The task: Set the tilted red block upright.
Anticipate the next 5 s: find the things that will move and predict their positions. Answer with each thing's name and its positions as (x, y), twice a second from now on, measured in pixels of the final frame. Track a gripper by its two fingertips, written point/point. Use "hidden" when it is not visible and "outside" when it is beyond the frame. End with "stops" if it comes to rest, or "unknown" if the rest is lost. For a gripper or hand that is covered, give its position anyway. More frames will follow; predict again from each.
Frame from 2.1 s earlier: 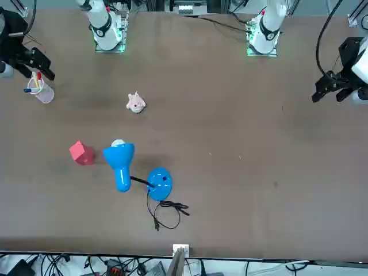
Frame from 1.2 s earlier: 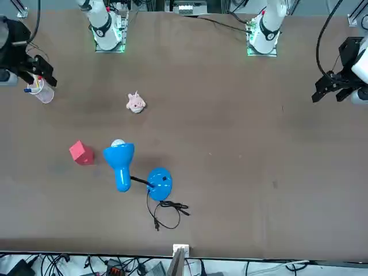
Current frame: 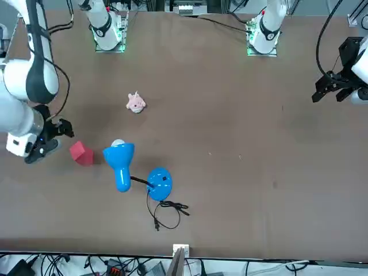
left gripper: (72, 136)/(57, 139) (78, 141)/(65, 146) (80, 143)/(67, 148) (81, 143)/(68, 149) (82, 144)/(69, 150) (83, 144)/(71, 151) (84, 145)/(72, 153) (85, 146)/(73, 154) (85, 146)/(73, 154) (84, 146)/(70, 153) (83, 145)/(67, 151)

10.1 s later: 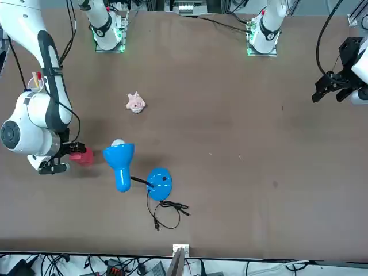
left gripper: (86, 151)/(69, 154) (86, 150)/(69, 154) (86, 150)/(69, 154) (87, 150)/(70, 154) (84, 150)/(66, 153) (77, 149)/(59, 152) (71, 148)/(51, 151) (61, 135)/(40, 139) (52, 120)/(30, 125) (53, 110)/(29, 115) (53, 101)/(28, 105)

